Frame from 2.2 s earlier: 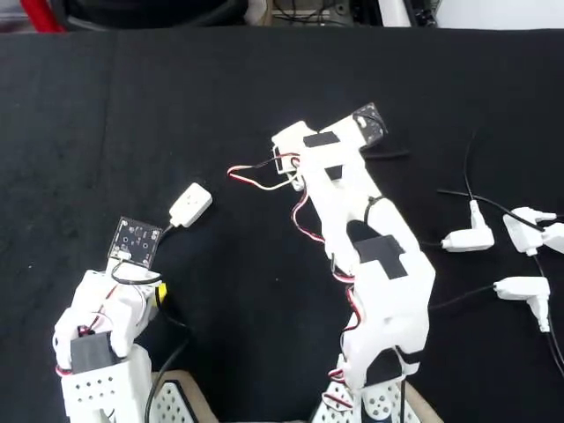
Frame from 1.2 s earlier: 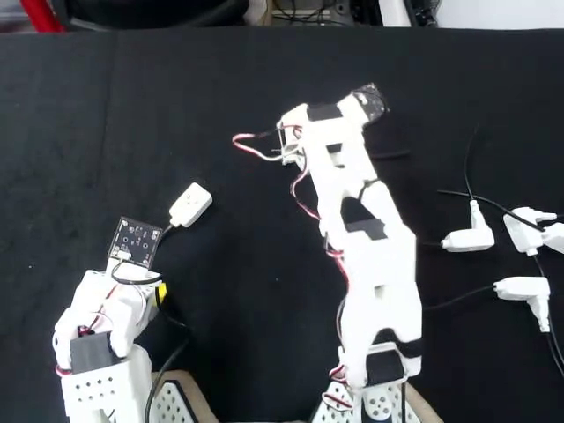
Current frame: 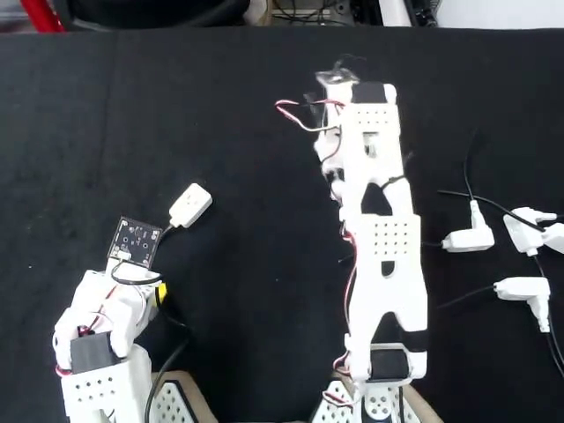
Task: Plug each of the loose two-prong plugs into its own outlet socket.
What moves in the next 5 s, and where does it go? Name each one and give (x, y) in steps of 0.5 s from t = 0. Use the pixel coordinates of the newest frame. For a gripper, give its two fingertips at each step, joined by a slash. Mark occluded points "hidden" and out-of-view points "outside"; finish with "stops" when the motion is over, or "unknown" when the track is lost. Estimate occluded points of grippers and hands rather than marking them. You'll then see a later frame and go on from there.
right gripper: (339, 182)/(357, 182) (324, 193)/(341, 189) (308, 204)/(326, 195) (293, 216)/(310, 202) (296, 219)/(312, 205) (297, 221)/(313, 208) (296, 220)/(310, 208) (293, 218)/(305, 207) (289, 218)/(299, 209) (276, 220)/(287, 211) (264, 222)/(274, 213)

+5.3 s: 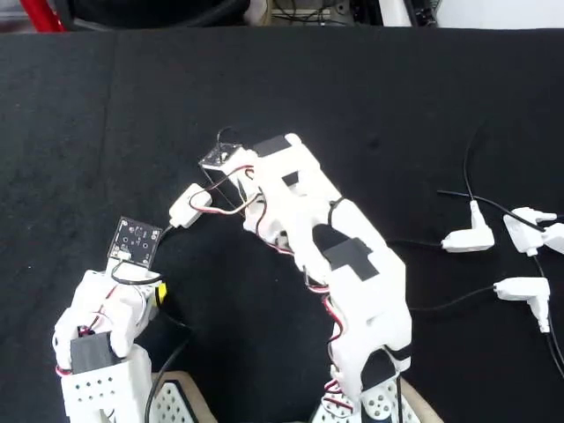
white two-prong plug with black cord: hidden hidden hidden (216, 210) (212, 207) (201, 239) (207, 249) (203, 247) (272, 203) hidden hidden
left gripper: (164, 287)/(126, 282) (172, 277)/(133, 268) (180, 267)/(140, 254) (188, 257)/(146, 240) (197, 248)/(157, 236) (210, 253)/(159, 242) (196, 236)/(141, 236) (188, 229)/(131, 235) (173, 221)/(118, 230) (193, 224)/(144, 219) (206, 221)/(168, 203)
right gripper: (256, 223)/(267, 214) (240, 221)/(252, 213) (224, 219)/(237, 212) (208, 217)/(222, 211) (204, 214)/(219, 209) (191, 244)/(208, 236) (195, 252)/(218, 245) (191, 250)/(215, 245) (260, 206)/(283, 203) (306, 187)/(322, 183) (322, 183)/(336, 179)

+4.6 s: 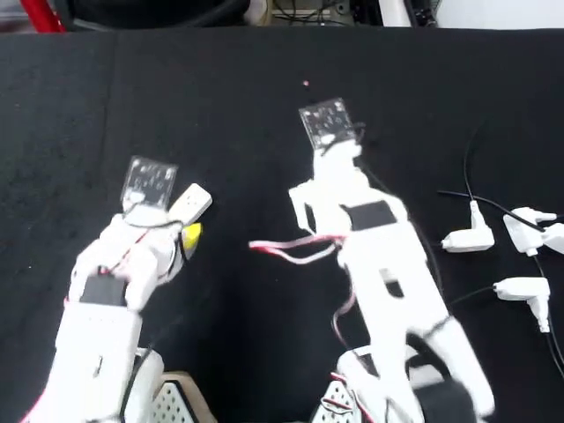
left gripper: (199, 225)/(152, 217) (208, 219)/(172, 199) (208, 220)/(173, 198) (207, 220)/(174, 197) (207, 220)/(175, 196) (193, 214)/(172, 197) (189, 211)/(171, 196) (203, 234)/(183, 217) (219, 248)/(200, 230) (234, 263)/(211, 241) (230, 257)/(190, 228)
right gripper: (313, 185)/(328, 181) (324, 182)/(338, 179) (324, 183)/(338, 179) (324, 183)/(338, 179) (323, 183)/(337, 180) (323, 183)/(337, 180) (323, 183)/(337, 180) (322, 183)/(336, 180) (331, 179)/(346, 176) (339, 176)/(353, 173) (339, 176)/(353, 173)

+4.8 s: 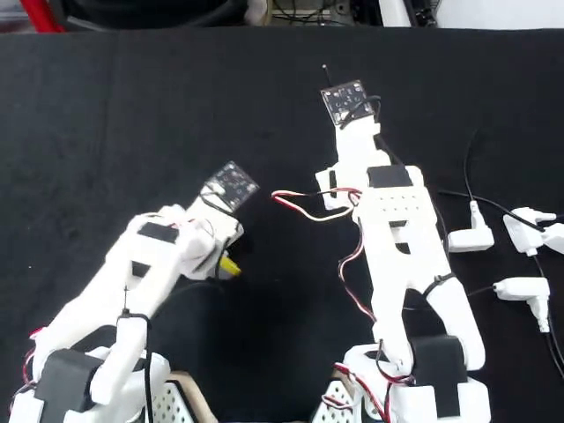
white outlet socket with black cord: hidden (216, 226) (214, 225) (212, 224) (210, 223) (210, 223) (210, 223) (209, 223) stops
left gripper: (239, 272)/(203, 238) (216, 234)/(171, 212) (196, 237)/(149, 224) (177, 239)/(126, 235) (161, 242)/(109, 246) (163, 251)/(112, 253) (164, 260)/(114, 261) (165, 267)/(116, 267) stops
right gripper: (339, 176)/(353, 173) (339, 176)/(353, 173) (296, 189)/(310, 184) (252, 202)/(266, 195) (218, 213)/(231, 204) (218, 214)/(230, 205) (218, 216)/(230, 206) (217, 216)/(229, 207) stops

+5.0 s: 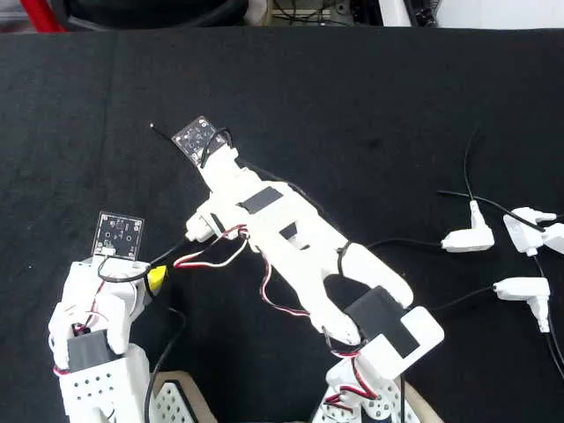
white outlet socket with black cord: (205, 221) (210, 233) (293, 212) (389, 219) (465, 224) stops
joined white plug and socket: (470, 235) (470, 235) (470, 235) (482, 237) (492, 239) stops
left gripper: (165, 267)/(116, 267) (165, 267)/(116, 267) (165, 267)/(116, 267) (165, 267)/(116, 267) (162, 268)/(116, 268) (148, 276)/(117, 275) (134, 283)/(118, 282) (126, 289)/(118, 287) stops
right gripper: (213, 215)/(225, 205) (219, 226)/(231, 217) (308, 209)/(322, 203) (404, 215)/(419, 213) (474, 223)/(489, 225) (434, 238)/(448, 238) (395, 253)/(406, 252) (369, 265)/(379, 263) (362, 271)/(370, 269) (361, 275)/(369, 273) (361, 276)/(369, 274)

